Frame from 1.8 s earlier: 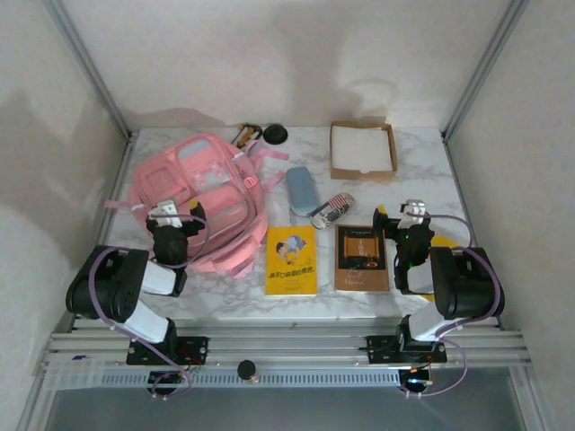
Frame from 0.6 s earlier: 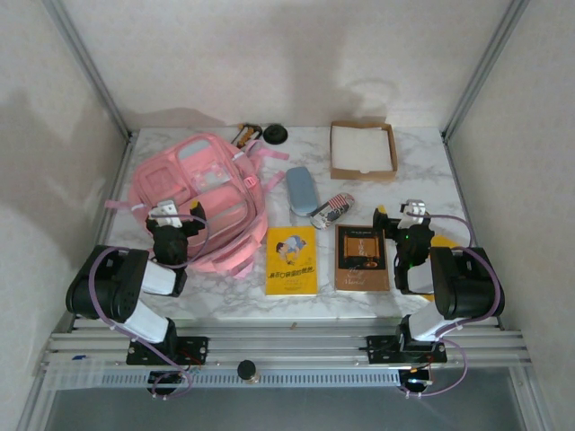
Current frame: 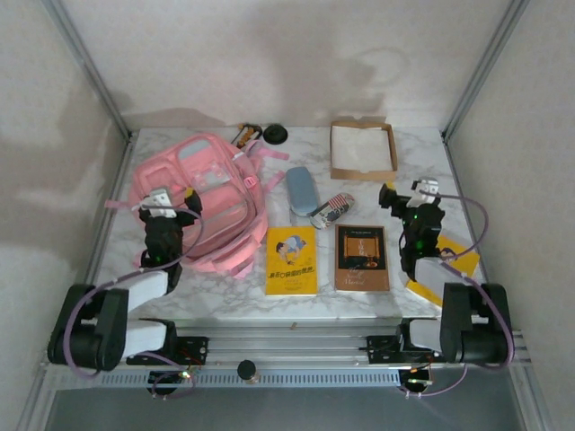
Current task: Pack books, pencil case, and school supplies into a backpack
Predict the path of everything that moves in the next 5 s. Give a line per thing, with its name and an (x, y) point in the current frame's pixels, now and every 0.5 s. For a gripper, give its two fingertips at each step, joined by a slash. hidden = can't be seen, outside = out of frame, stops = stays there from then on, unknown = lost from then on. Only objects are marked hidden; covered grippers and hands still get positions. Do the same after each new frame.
pink backpack: (199, 202) (199, 202) (199, 202) (199, 202) (199, 202) (199, 200) (217, 194) (212, 193) stops
small black and orange board: (245, 138) (245, 138) (245, 138) (245, 138) (245, 138) (248, 138) (270, 145) stops
robot's left gripper: (160, 192)/(192, 187) (147, 195)/(171, 176) (168, 240)/(187, 216) (179, 268)/(198, 244) (185, 269)/(202, 246) (184, 262)/(199, 241) (151, 224)/(165, 202) (143, 209)/(161, 185) (211, 223)/(231, 211) (232, 238)/(256, 231) (239, 238)/(261, 233)
robot's right gripper: (392, 181)/(424, 185) (386, 179)/(411, 193) (293, 196)/(319, 201) (250, 191)/(269, 193) (249, 194)/(261, 195) (252, 198)/(252, 198) (219, 228)/(223, 228) (225, 204)/(244, 203) (260, 200)/(278, 203) (252, 200)/(263, 206) (254, 197)/(254, 198)

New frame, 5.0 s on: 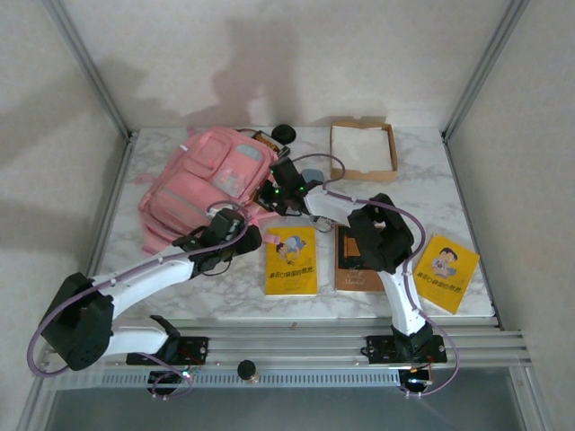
pink backpack: (208, 190) (206, 188) (204, 186) (204, 184) (204, 184) (204, 184) (204, 185) (212, 182) (219, 183) stops
robot's left gripper: (239, 238)/(261, 233) (243, 219)/(260, 213) (241, 211)/(257, 206) (240, 207)/(253, 203) (237, 208)/(247, 205) (237, 207)/(239, 206) (233, 212)/(233, 212) (218, 228)/(218, 228) (231, 229)/(231, 229) (243, 226)/(243, 226) (239, 226)/(239, 226)
robot's right gripper: (254, 198)/(254, 198) (245, 186)/(245, 186) (240, 180)/(241, 181) (240, 180)/(240, 180) (239, 180)/(240, 181) (239, 180)/(240, 180) (239, 180)/(240, 180) (246, 173)/(247, 173) (252, 161)/(265, 171) (248, 195)/(270, 212) (242, 205)/(246, 209)

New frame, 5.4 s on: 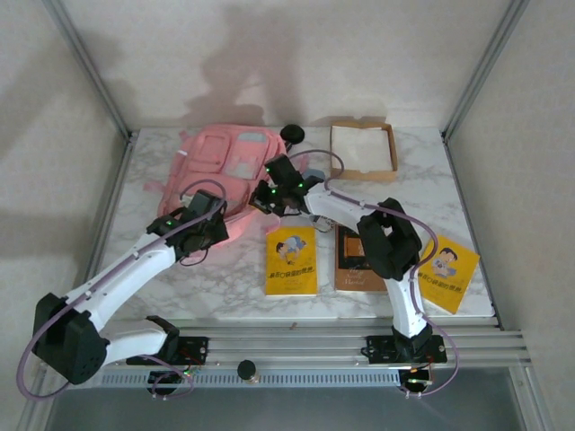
pink backpack: (222, 184) (237, 174) (241, 173) (242, 173) (243, 173) (243, 173) (232, 178) (212, 187) (211, 181) stops
black round cap: (292, 134) (307, 134) stops
robot's left gripper: (220, 227)/(220, 227) (215, 231)/(215, 231) (230, 214)/(236, 213) (224, 209)/(239, 206) (197, 205)/(214, 195) (205, 206)/(210, 202) (206, 230)/(206, 229) (213, 229)/(225, 222) (242, 212)/(253, 204) (241, 220)/(253, 212) (250, 213)/(259, 207)
robot's right gripper: (251, 200)/(252, 201) (279, 177)/(279, 177) (270, 176)/(290, 185) (251, 199)/(272, 215) (256, 206)/(272, 220) (264, 214)/(267, 217) (263, 212)/(264, 213) (269, 202)/(270, 202) (266, 190)/(267, 190) (262, 188)/(263, 189) (260, 189)/(261, 189)

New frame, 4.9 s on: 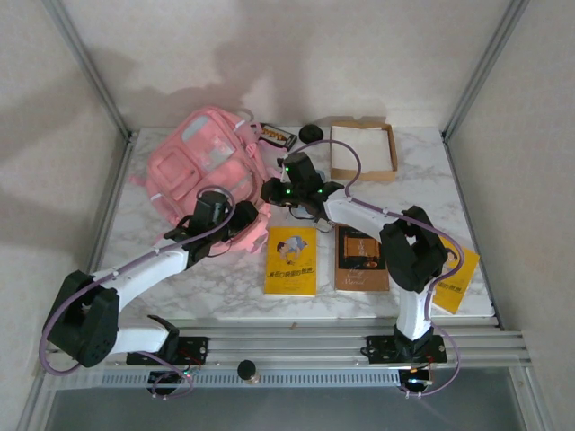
pink backpack: (210, 181) (210, 181) (210, 181) (214, 178) (225, 171) (224, 181) (216, 182) (208, 182) (199, 182) stops
robot's left gripper: (250, 215)/(260, 208) (248, 207)/(255, 202) (251, 204)/(253, 203) (244, 208)/(245, 208) (200, 218)/(201, 218) (206, 215)/(207, 214) (217, 218)/(217, 217) (218, 220)/(218, 220) (218, 221)/(218, 221) (188, 224)/(188, 223) (173, 220)/(174, 220)
robot's right gripper: (261, 189)/(261, 189) (260, 189)/(261, 189) (260, 189)/(261, 189) (262, 188)/(263, 188) (274, 172)/(275, 173) (268, 171)/(290, 185) (241, 208)/(263, 229) (237, 212)/(251, 227) (246, 216)/(246, 216) (248, 209)/(248, 209) (246, 205)/(246, 205)

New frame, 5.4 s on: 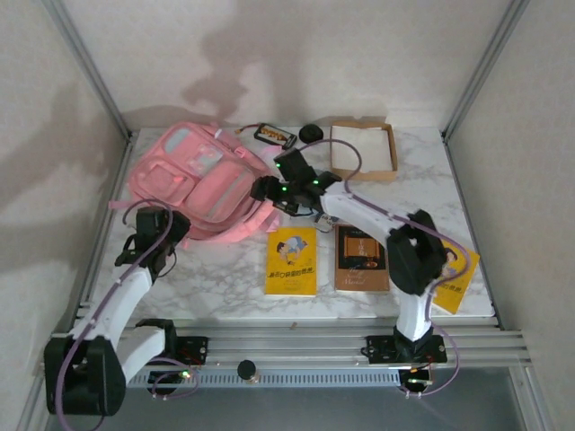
yellow book with cartoon cover: (290, 260) (290, 260) (290, 260) (290, 260) (289, 259) (288, 258) (286, 238) (283, 218) (280, 207) (282, 201) (285, 196)
robot's left gripper: (169, 232)/(185, 216) (255, 264)/(276, 257) (270, 271)/(290, 264) (271, 271)/(290, 265) (271, 271)/(290, 265) (272, 271)/(290, 265) (262, 246)/(281, 236) (260, 233)/(274, 223) (279, 222)/(282, 218) (283, 214)/(283, 212) (289, 202)/(289, 201)
robot's right gripper: (254, 191)/(273, 199) (299, 234)/(321, 239) (296, 256)/(318, 261) (292, 258)/(310, 262) (292, 253)/(302, 254) (300, 254)/(300, 254) (299, 246)/(299, 246) (300, 214)/(301, 214) (299, 206)/(299, 206) (305, 195)/(315, 201) (302, 200)/(306, 206)

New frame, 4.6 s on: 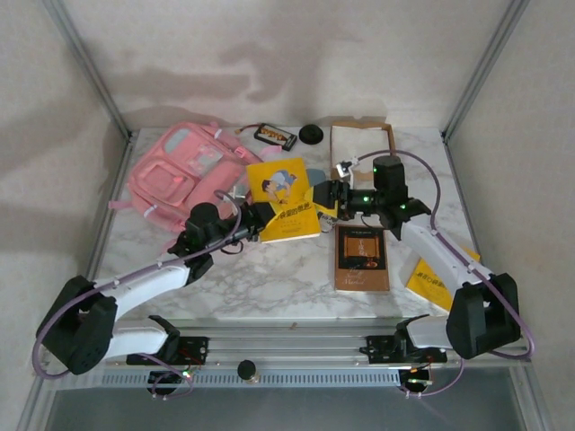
pink backpack: (201, 182) (201, 182) (201, 182) (201, 182) (201, 182) (200, 181) (200, 181) (204, 184) (208, 188) (214, 190) (220, 192)
yellow book with cartoon cover: (283, 199) (286, 195) (293, 192) (312, 193) (320, 190) (320, 189) (318, 188) (306, 183) (293, 179) (287, 203) (255, 212)
robot's left gripper: (284, 211)/(284, 210) (288, 202)/(289, 200) (280, 198)/(288, 193) (240, 189)/(262, 191) (238, 184)/(256, 190) (246, 186)/(255, 190) (248, 181)/(248, 181) (233, 158)/(233, 158) (228, 155)/(228, 155) (232, 151)/(232, 151) (242, 153)/(242, 153)
robot's right gripper: (305, 196)/(316, 202) (303, 200)/(306, 204) (308, 201)/(309, 202) (325, 201)/(326, 202) (331, 199)/(333, 200) (332, 198)/(333, 199) (331, 197)/(333, 198) (313, 198)/(315, 200) (306, 186)/(308, 187) (297, 205)/(299, 206) (261, 214)/(263, 214)

